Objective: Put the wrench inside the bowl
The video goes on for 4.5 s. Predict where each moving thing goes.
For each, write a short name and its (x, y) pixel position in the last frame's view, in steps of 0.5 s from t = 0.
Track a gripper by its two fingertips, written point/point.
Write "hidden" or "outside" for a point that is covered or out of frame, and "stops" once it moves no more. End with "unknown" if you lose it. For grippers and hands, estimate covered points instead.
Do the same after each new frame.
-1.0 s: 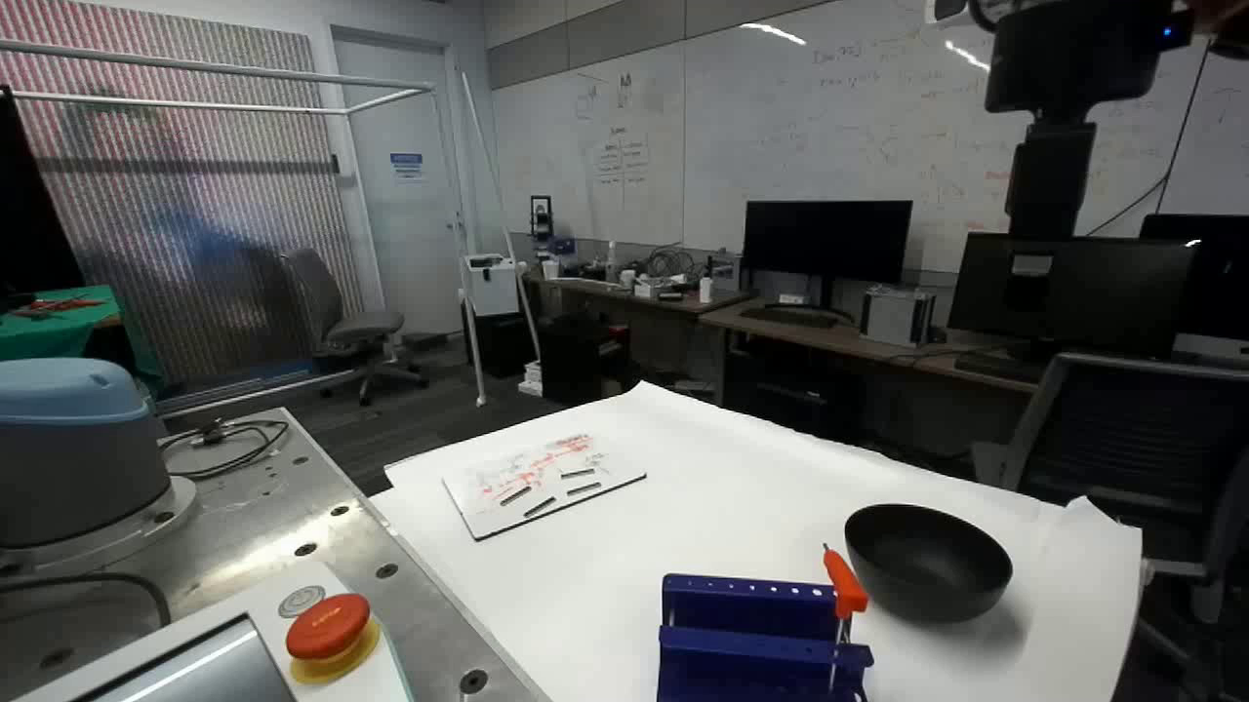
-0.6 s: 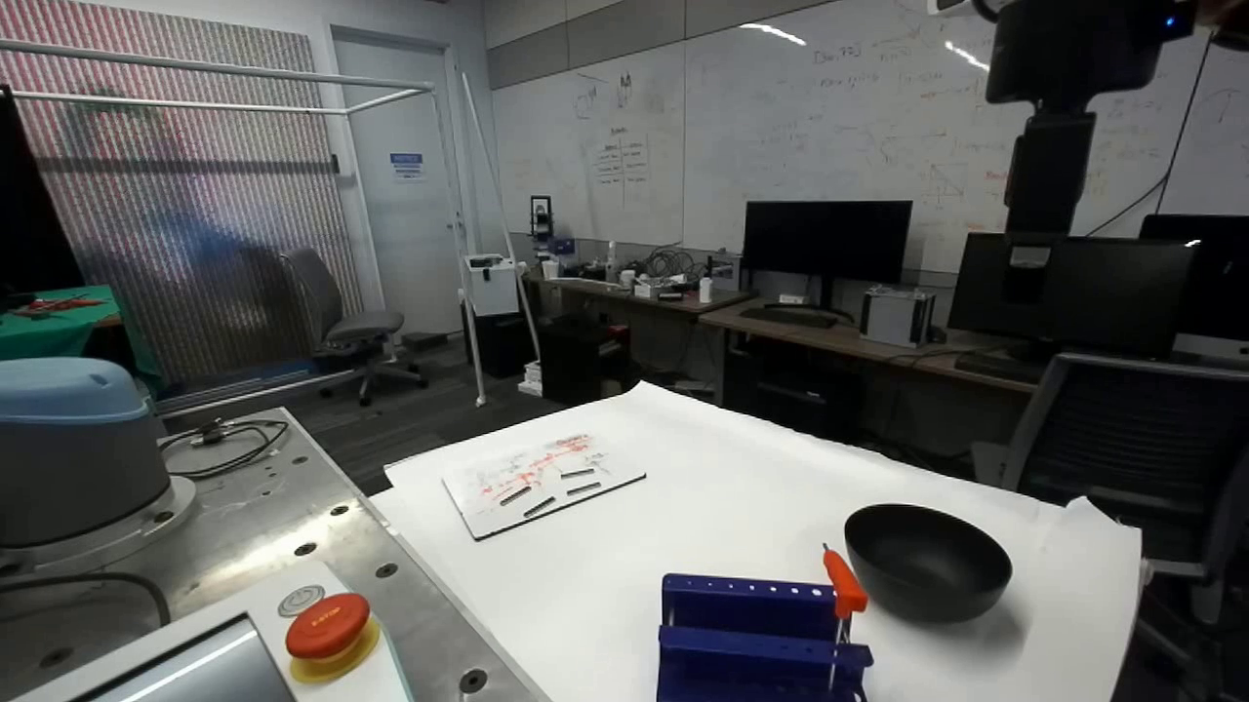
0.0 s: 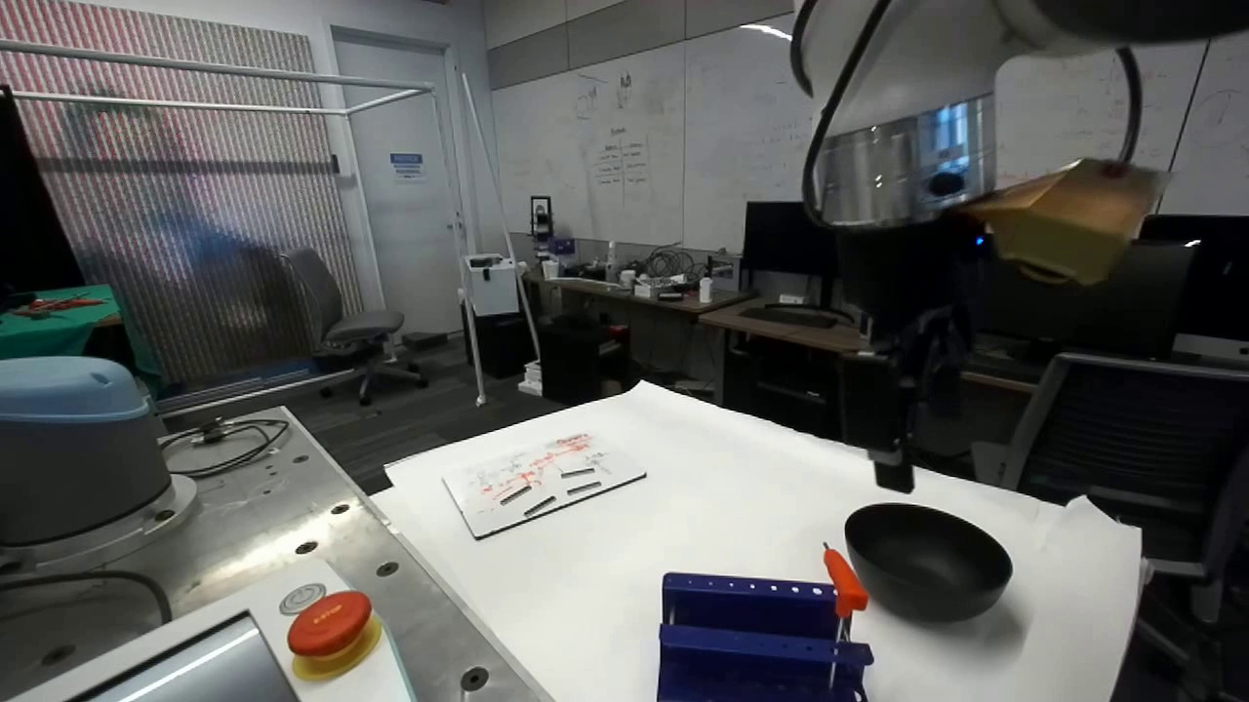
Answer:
orange T-handle hex wrench: (841, 603) (841, 603) (841, 603) (840, 572) (838, 541) (842, 510) (912, 460) (924, 483) (906, 517) (883, 543)
gripper: (944, 416)/(900, 481) (863, 483)/(804, 531) (877, 538)/(818, 583) (867, 587)/(833, 617) (849, 589)/(836, 602) (860, 496)/(849, 511) (939, 433)/(928, 447) (946, 473)/(937, 487) (918, 516)/(907, 534) (892, 484)/(859, 533)

